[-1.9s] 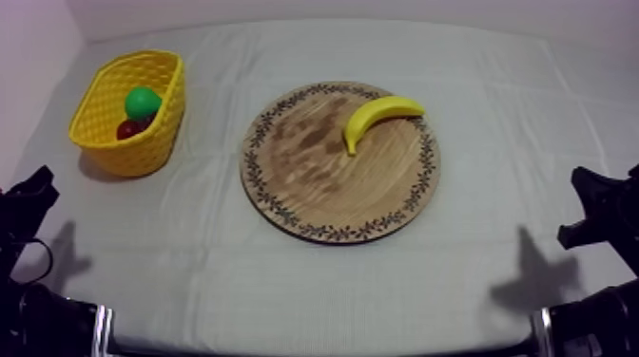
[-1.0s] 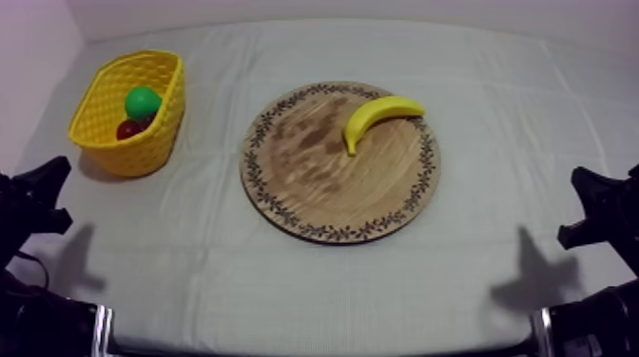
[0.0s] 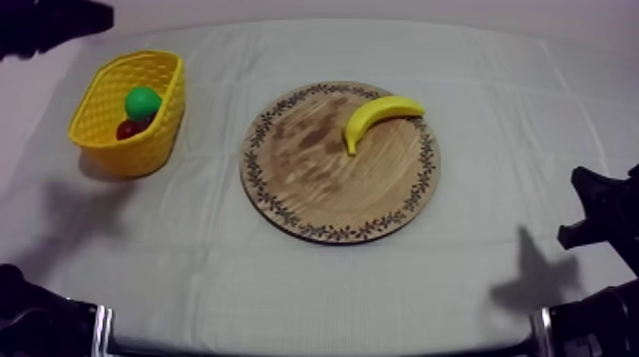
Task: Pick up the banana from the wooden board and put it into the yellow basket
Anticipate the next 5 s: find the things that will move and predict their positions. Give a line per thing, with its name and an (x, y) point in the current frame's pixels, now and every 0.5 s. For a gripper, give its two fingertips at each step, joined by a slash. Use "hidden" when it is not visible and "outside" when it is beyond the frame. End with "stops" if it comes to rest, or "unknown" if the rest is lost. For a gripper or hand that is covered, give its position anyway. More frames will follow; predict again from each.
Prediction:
left gripper: (110, 10)/(111, 22) (220, 11)/(220, 22) (330, 12)/(330, 21) (381, 14)/(379, 28) (392, 18)/(389, 40) (399, 37)/(395, 65) (399, 78)/(396, 107) (392, 101)/(393, 134) (387, 105)/(391, 138) (382, 106)/(389, 139) (386, 110)/(395, 131)

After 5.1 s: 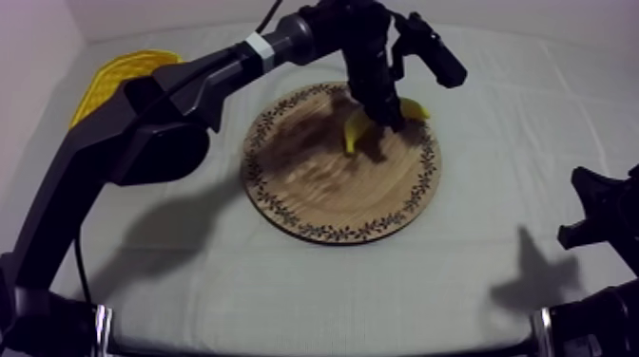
yellow banana: (380, 115) (374, 85) (368, 55) (283, 19) (183, 13) (109, 26) (101, 50) (115, 92) (134, 113) stops
dark red fruit: hidden hidden (130, 133) (130, 133) (130, 133) (130, 133) (130, 133) (130, 133) (124, 123) stops
left gripper: (387, 111)/(396, 129) (383, 79)/(394, 97) (378, 48)/(391, 65) (281, 14)/(294, 27) (170, 13)/(187, 22) (95, 30)/(114, 35) (85, 55)/(105, 59) (101, 94)/(122, 99) (98, 105)/(134, 105) (85, 78)/(121, 73) (72, 65)/(94, 56)

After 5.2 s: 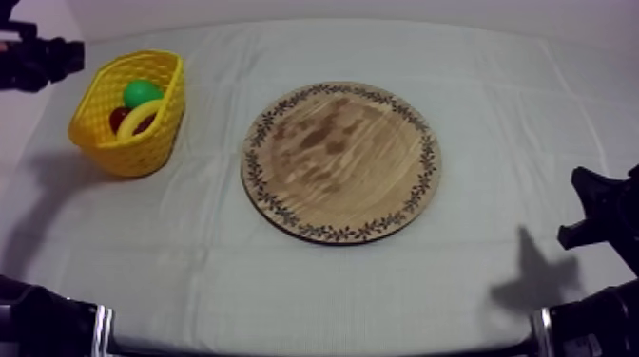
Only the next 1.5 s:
left gripper: (68, 65)/(81, 55) (64, 106)/(74, 103) (60, 147)/(68, 151) (58, 172)/(64, 179)

